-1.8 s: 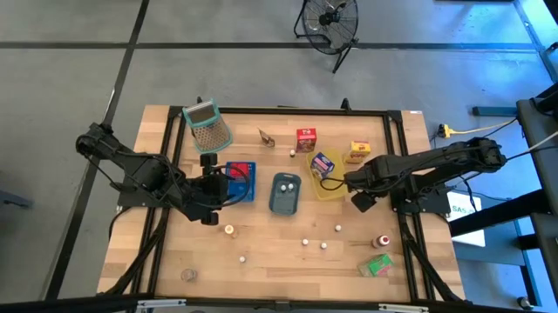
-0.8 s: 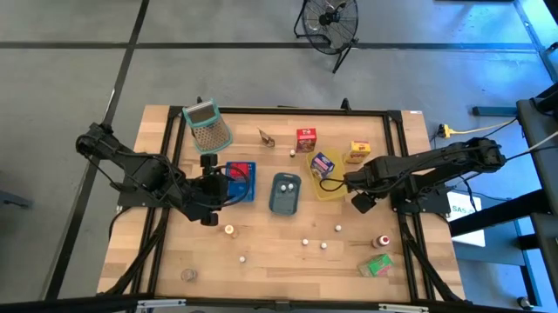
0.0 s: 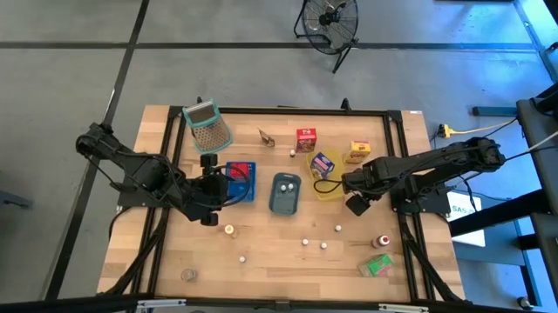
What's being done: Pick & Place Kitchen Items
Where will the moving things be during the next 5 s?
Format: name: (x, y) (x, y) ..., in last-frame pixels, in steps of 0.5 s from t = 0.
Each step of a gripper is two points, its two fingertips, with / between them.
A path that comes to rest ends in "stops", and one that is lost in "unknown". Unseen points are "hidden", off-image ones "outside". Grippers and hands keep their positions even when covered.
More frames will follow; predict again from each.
robot's right gripper: (362, 205)/(371, 197) (361, 206)/(369, 198) (360, 202)/(369, 193) (363, 201)/(371, 192) (361, 203)/(370, 194) (359, 203)/(368, 195) (359, 203)/(367, 194) (361, 203)/(369, 194) (369, 190)/(378, 180) (375, 179)/(382, 169) (363, 201)/(365, 191)

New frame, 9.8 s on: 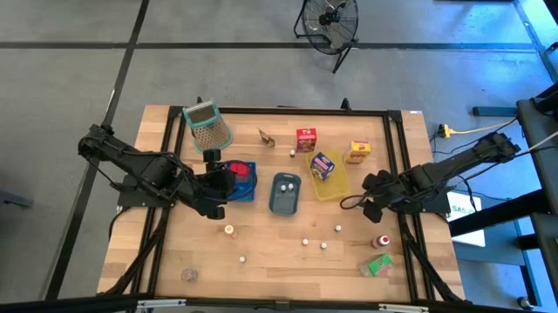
small clear jar with orange contents: (361, 201) hidden hidden hidden hidden hidden (351, 201) (327, 204) (309, 207) (304, 206) (303, 206)
robot's left gripper: (237, 174)/(238, 188) (237, 174)/(238, 188) (237, 174)/(238, 188) (237, 174)/(238, 188) (237, 174)/(238, 188) (237, 174)/(238, 188) (238, 179)/(238, 193) (265, 196)/(266, 210) (270, 191)/(271, 204) (226, 175)/(230, 187) (227, 197)/(225, 211)
robot's right gripper: (360, 205)/(364, 195) (358, 206)/(363, 196) (358, 206)/(363, 196) (357, 205)/(361, 196) (355, 205)/(359, 197) (356, 207)/(360, 198) (355, 206)/(358, 196) (324, 207)/(324, 195) (304, 214)/(303, 201) (303, 212)/(302, 200) (301, 211)/(300, 199)

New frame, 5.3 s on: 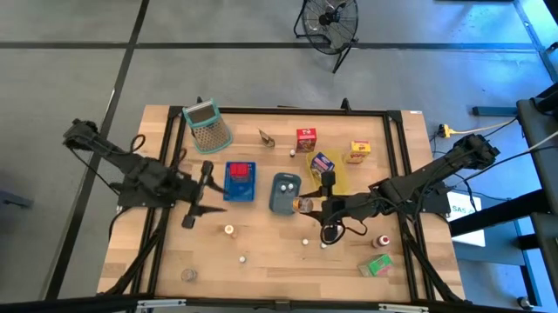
small clear jar with orange contents: (303, 205) (292, 203) (287, 202) stops
robot's left gripper: (232, 197)/(228, 211) (257, 192)/(254, 204) (270, 195)/(266, 208) (276, 186)/(274, 199) (272, 185)/(270, 198) (279, 194)/(277, 207) (281, 195)/(279, 208) (281, 197)/(278, 210) (282, 197)/(278, 213) (283, 193)/(278, 214) (284, 190)/(280, 211)
robot's right gripper: (300, 210)/(300, 198) (288, 207)/(287, 195) stops

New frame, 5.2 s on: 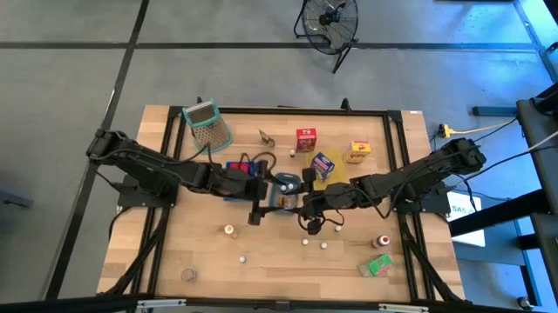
small clear jar with orange contents: (287, 201) (287, 200) (287, 200) (287, 199) (286, 198) (285, 198) (284, 198) (281, 200) (277, 202) (275, 204) (272, 206)
robot's left gripper: (287, 186)/(285, 208) (287, 190)/(284, 210) (288, 190)/(285, 210) (288, 192)/(286, 208) (288, 194)/(286, 205) (287, 194)/(286, 206) (291, 197)/(289, 210) (294, 198)/(291, 210) (287, 195)/(284, 210) (282, 199)/(279, 214) (282, 199)/(279, 214)
robot's right gripper: (284, 208)/(283, 195) (284, 207)/(283, 195) (284, 207)/(283, 195) (284, 207)/(284, 195) (284, 206)/(283, 191) (284, 208)/(283, 193) (280, 211)/(278, 194) (279, 215)/(276, 198) (283, 227)/(283, 211) (286, 222)/(289, 206) (281, 216)/(284, 192)

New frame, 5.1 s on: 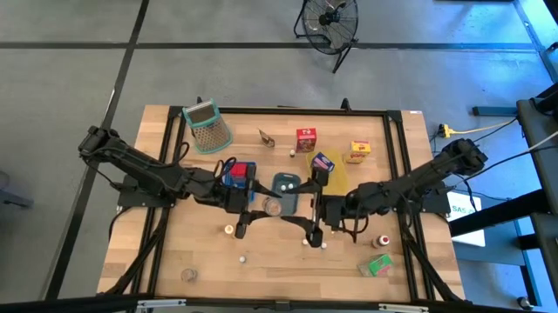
small clear jar with orange contents: (272, 206) (275, 201) (278, 202) (278, 203) (279, 204) (281, 206) (282, 206) (282, 206) (281, 203) (286, 194) hidden
robot's left gripper: (282, 199)/(279, 214) (284, 192)/(282, 207) (288, 194)/(286, 209) (288, 193)/(287, 208) (288, 194)/(286, 209) (290, 196)/(288, 210) (287, 196)/(286, 210) (287, 197)/(285, 211) (286, 193)/(285, 209) (277, 182)/(279, 197) (261, 188)/(262, 198)
robot's right gripper: (280, 217)/(283, 192) (278, 215)/(279, 190) (277, 213)/(277, 189) (277, 211)/(277, 195) (277, 213)/(276, 195) (268, 216)/(266, 199) (269, 216)/(269, 198) (269, 214)/(269, 198) (269, 211)/(269, 196) (276, 195)/(280, 182) (280, 206)/(280, 192)

